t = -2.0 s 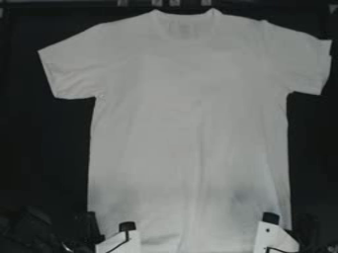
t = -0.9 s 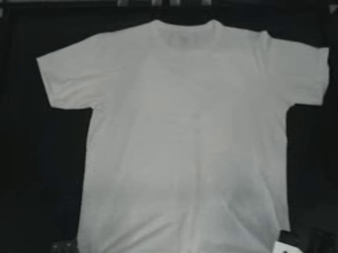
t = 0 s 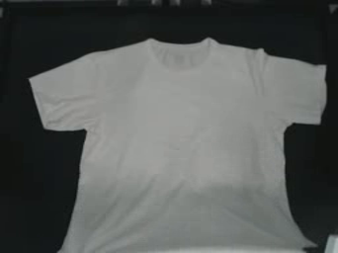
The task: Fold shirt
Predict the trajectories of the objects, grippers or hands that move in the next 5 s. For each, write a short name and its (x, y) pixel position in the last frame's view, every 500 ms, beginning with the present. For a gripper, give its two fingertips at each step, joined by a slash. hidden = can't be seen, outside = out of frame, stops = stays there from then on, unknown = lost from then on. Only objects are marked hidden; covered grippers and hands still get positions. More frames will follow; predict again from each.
white t-shirt: (182, 145) (181, 121) (182, 114) (181, 106) (181, 100) (181, 95) stops
robot's left gripper: outside (72, 198)/(74, 201) (71, 141)/(73, 144) (76, 86)/(78, 89) (83, 50)/(85, 53) (81, 33)/(83, 35) (87, 36)/(89, 38) (94, 38)/(96, 40) (87, 34)/(108, 49) (88, 24)/(116, 44) (69, 32)/(101, 52)
robot's right gripper: outside (302, 199)/(303, 195) (299, 143)/(301, 140) (295, 94)/(297, 92) (292, 54)/(295, 53) (285, 37)/(288, 36) (281, 38)/(284, 37) (273, 48)/(275, 47) (260, 55)/(275, 49) (252, 47)/(283, 36) (266, 49)/(301, 38)

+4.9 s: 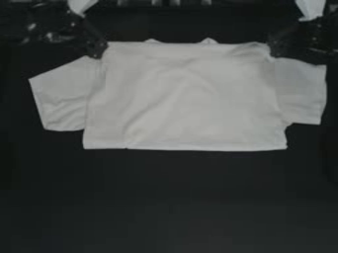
robot's left gripper: (75, 24)/(106, 46) (53, 60)/(86, 76) (43, 81)/(76, 95) (46, 93)/(78, 104) (49, 96)/(79, 106) (59, 101)/(74, 105) (63, 103)/(65, 103) (63, 103)/(65, 103) (64, 101)/(66, 102) stops
robot's right gripper: (263, 47)/(297, 35) (273, 61)/(308, 52) (276, 68)/(310, 61) (275, 70)/(309, 64) (273, 69)/(306, 63) (271, 70)/(305, 64) (278, 79)/(312, 75) (287, 85)/(322, 84) (291, 87)/(326, 90) (288, 92)/(322, 96) (293, 99)/(305, 100)

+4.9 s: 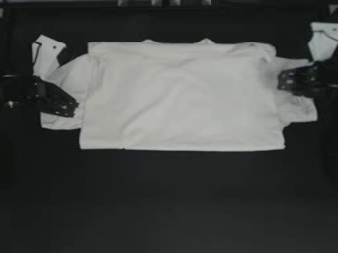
robot's left gripper: (64, 99)/(66, 99) (65, 99)/(67, 100) (80, 85)/(81, 86) (106, 73)/(107, 74) (140, 80)/(141, 82) (158, 88)/(160, 90) (172, 92)/(173, 93) (166, 83)/(181, 103) (165, 79)/(180, 104) (165, 65)/(180, 97) (152, 70)/(164, 105)
robot's right gripper: (288, 98)/(311, 100) (291, 96)/(294, 96) (275, 77)/(278, 77) (250, 67)/(252, 67) (228, 71)/(230, 71) (212, 78)/(214, 78) (205, 82)/(207, 82) (191, 83)/(203, 81) (189, 82)/(207, 76) (198, 73)/(215, 64) (212, 75)/(228, 56)

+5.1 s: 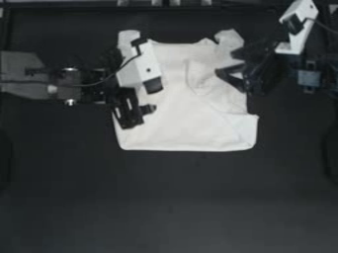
white t-shirt: (184, 94) (184, 94) (184, 94) (184, 94) (184, 94) (184, 94) (184, 94) (184, 94) (183, 96) (182, 102) (181, 108)
robot's left gripper: (147, 73)/(159, 109) (141, 83)/(151, 120) (140, 104)/(144, 142) (139, 117)/(140, 155) (136, 122)/(134, 158) (139, 126)/(137, 161) (139, 125)/(137, 160) (137, 123)/(137, 157) (136, 121)/(137, 153) (135, 135)/(135, 138) (133, 152)/(133, 154)
robot's right gripper: (216, 80)/(233, 59) (224, 95)/(245, 71) (235, 126)/(248, 92) (243, 147)/(248, 110) (240, 155)/(241, 119) (234, 160)/(235, 125) (232, 163)/(233, 129) (232, 163)/(233, 130) (233, 156)/(237, 127) (236, 144)/(237, 141) (238, 154)/(239, 151)

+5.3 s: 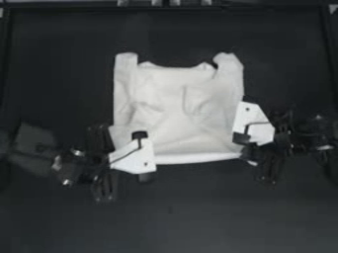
white t-shirt: (180, 111) (171, 136) (169, 150) (170, 147) (171, 139) (171, 134) stops
robot's left gripper: (123, 161)/(123, 163) (107, 187)/(108, 189) (105, 200)/(106, 202) (106, 178)/(107, 180) (107, 133)/(108, 135) (107, 112)/(108, 113) (112, 112)/(112, 114) (106, 104)/(120, 125) (110, 91)/(127, 117) (131, 85)/(143, 113) (144, 83)/(153, 114)
robot's right gripper: (240, 157)/(240, 155) (240, 177)/(240, 174) (240, 191)/(241, 188) (238, 169)/(239, 167) (238, 127)/(239, 125) (234, 108)/(236, 106) (232, 110)/(234, 109) (222, 116)/(237, 104) (214, 112)/(237, 94) (228, 111)/(253, 103) (237, 125)/(262, 123)

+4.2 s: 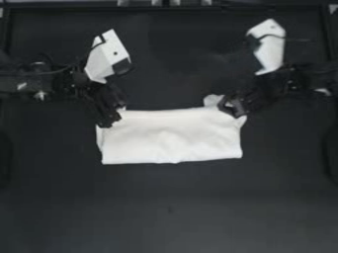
white t-shirt: (171, 133) (171, 133) (171, 133) (171, 133) (171, 133) (170, 133) (169, 132) (169, 132) (172, 131) (182, 128) (189, 127)
robot's left gripper: (119, 86)/(133, 112) (138, 84)/(149, 113) (145, 84)/(155, 115) (145, 89)/(154, 120) (145, 91)/(154, 121) (142, 93)/(150, 123) (152, 104)/(159, 133) (170, 125)/(173, 154) (178, 129)/(181, 157) (192, 129)/(195, 157) (202, 130)/(204, 158)
robot's right gripper: (216, 105)/(240, 91) (235, 123)/(260, 118) (235, 125)/(259, 125) (228, 129)/(252, 131) (217, 133)/(241, 135) (223, 133)/(230, 133) (224, 132)/(225, 132) (224, 129)/(225, 128) (218, 128)/(220, 128) (222, 119)/(223, 119) (226, 115)/(228, 114)

